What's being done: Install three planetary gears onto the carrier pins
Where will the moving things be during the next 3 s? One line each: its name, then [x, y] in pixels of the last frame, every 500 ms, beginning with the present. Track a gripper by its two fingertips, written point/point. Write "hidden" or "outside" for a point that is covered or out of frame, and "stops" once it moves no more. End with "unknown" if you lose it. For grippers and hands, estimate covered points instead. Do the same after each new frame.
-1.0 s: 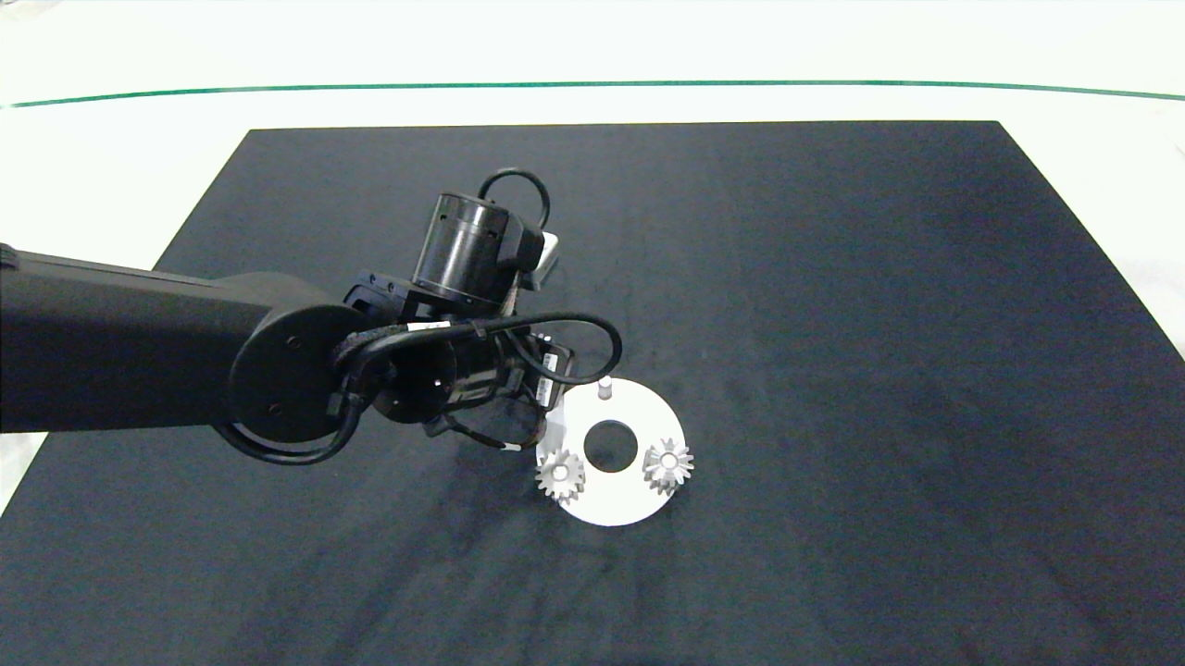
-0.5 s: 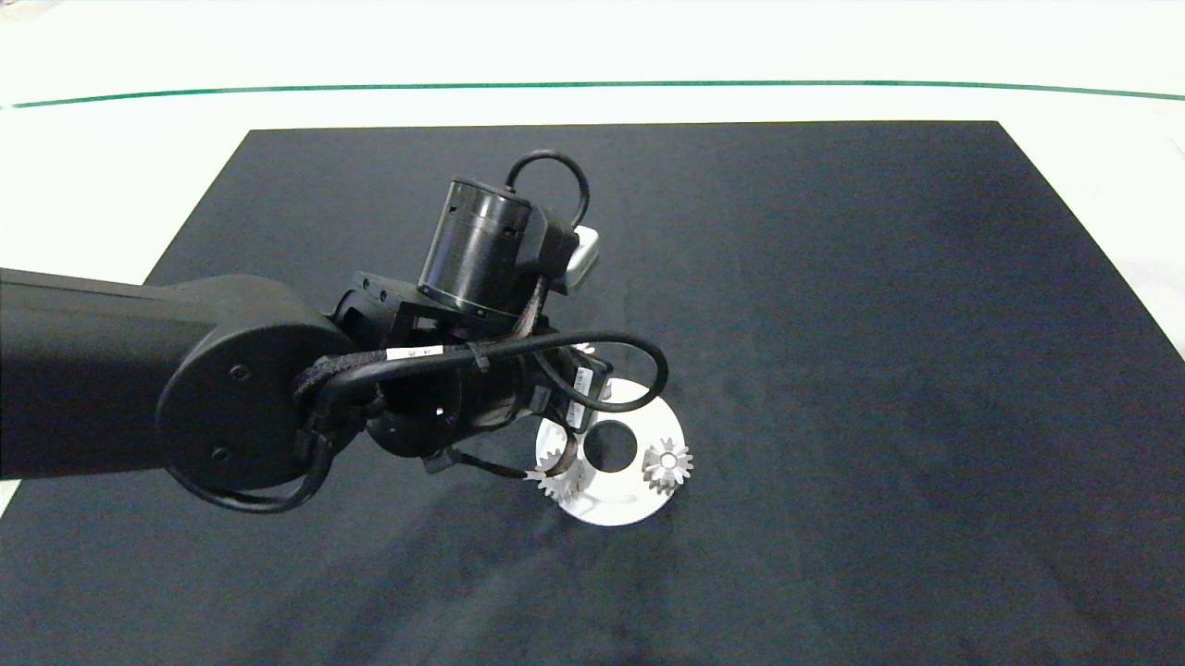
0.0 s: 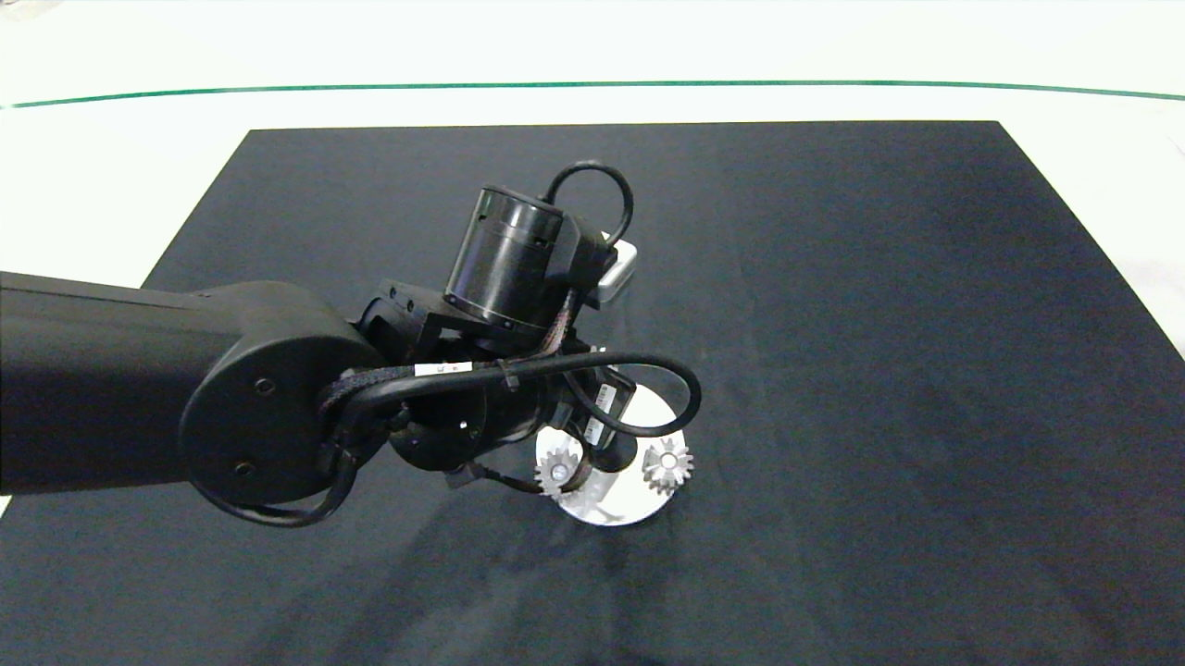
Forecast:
robot's left gripper: [586, 366]/[596, 372] [593, 367]/[603, 374] [600, 367]/[610, 374] [598, 370]/[608, 377] [598, 372]/[607, 378] [563, 347]/[650, 403] [563, 347]/[649, 404]

